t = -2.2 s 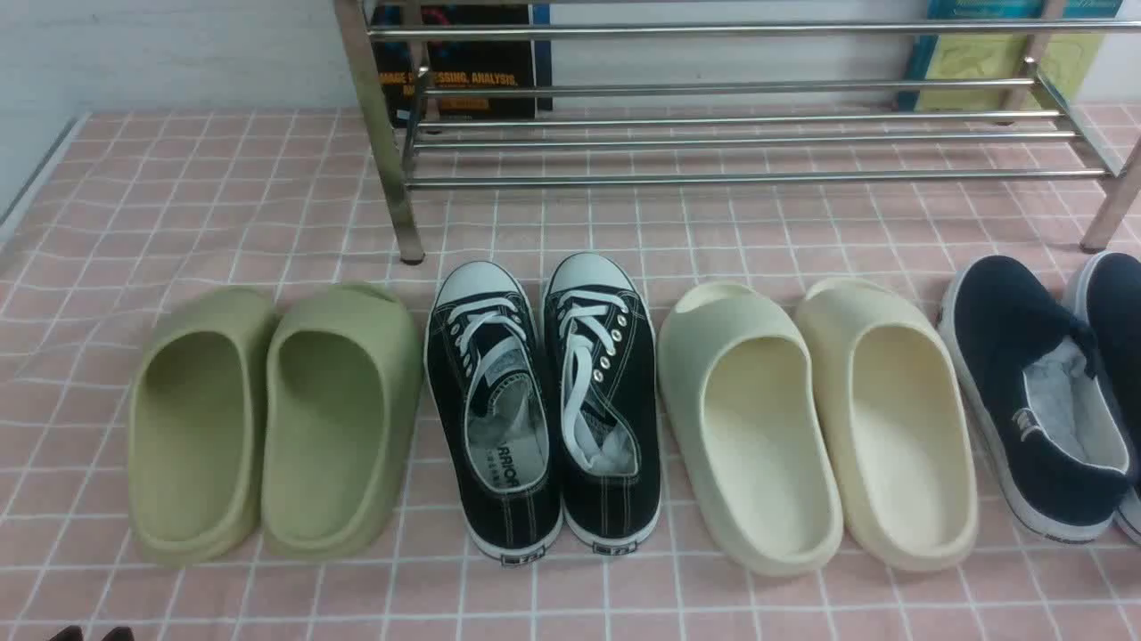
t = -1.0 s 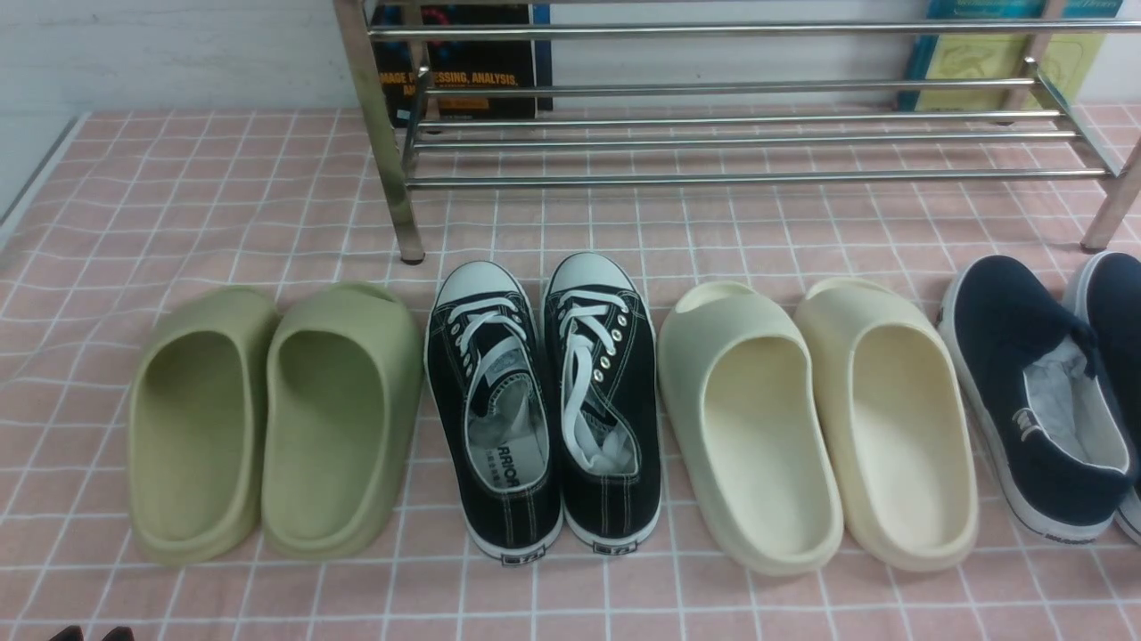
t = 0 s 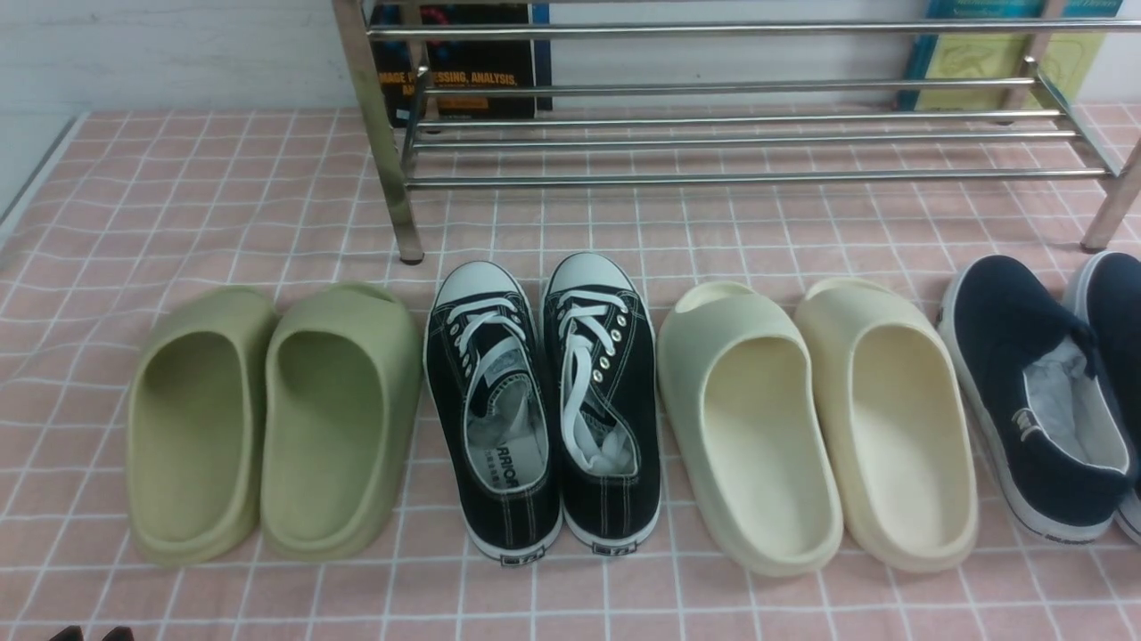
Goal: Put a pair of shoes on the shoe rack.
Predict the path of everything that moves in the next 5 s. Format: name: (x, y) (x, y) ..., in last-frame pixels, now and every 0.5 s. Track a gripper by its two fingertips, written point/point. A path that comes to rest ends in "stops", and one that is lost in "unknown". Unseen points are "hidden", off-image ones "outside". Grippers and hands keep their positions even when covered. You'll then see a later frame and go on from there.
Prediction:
navy canvas shoe: (1038, 395) (1038, 395) (1038, 395) (1041, 387) (1031, 331) (956, 151) (890, 116) (881, 120) stops
navy canvas shoe: (1127, 379) (1127, 379) (1127, 379) (1127, 379) (1124, 381) (1112, 390) (1112, 390) (1112, 390) (1112, 390) (1112, 390) (1090, 292)
robot's right gripper: outside outside (1072, 360)/(1125, 356) (999, 441)/(1034, 443) (1013, 341)/(1018, 340) (919, 157)/(923, 156) (853, 142)/(860, 141) (868, 97)/(913, 89) (1085, 283)/outside (1080, 482)/(1137, 483) (1116, 375)/(1121, 374)

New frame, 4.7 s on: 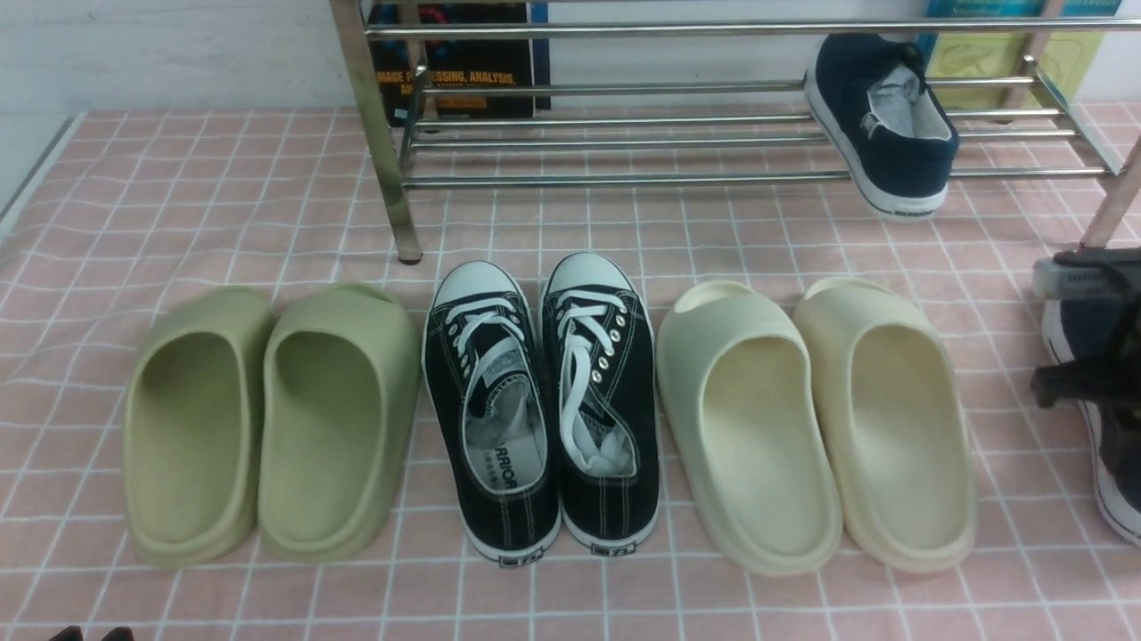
navy canvas shoe: (1112, 390) (1074, 227) (1028, 131) (1002, 110) (996, 113) (997, 117) (1006, 116) (995, 118) stops
robot's right gripper: (1106, 461)/(1117, 461) (1091, 295)/(1095, 294) (1016, 173)/(1019, 172) (970, 182)/(978, 180) (955, 197)/(1006, 185) (996, 181)/(1003, 180) (978, 157)/(984, 156) (966, 158)/(1001, 147) (1059, 47)/(1115, 27) outside outside

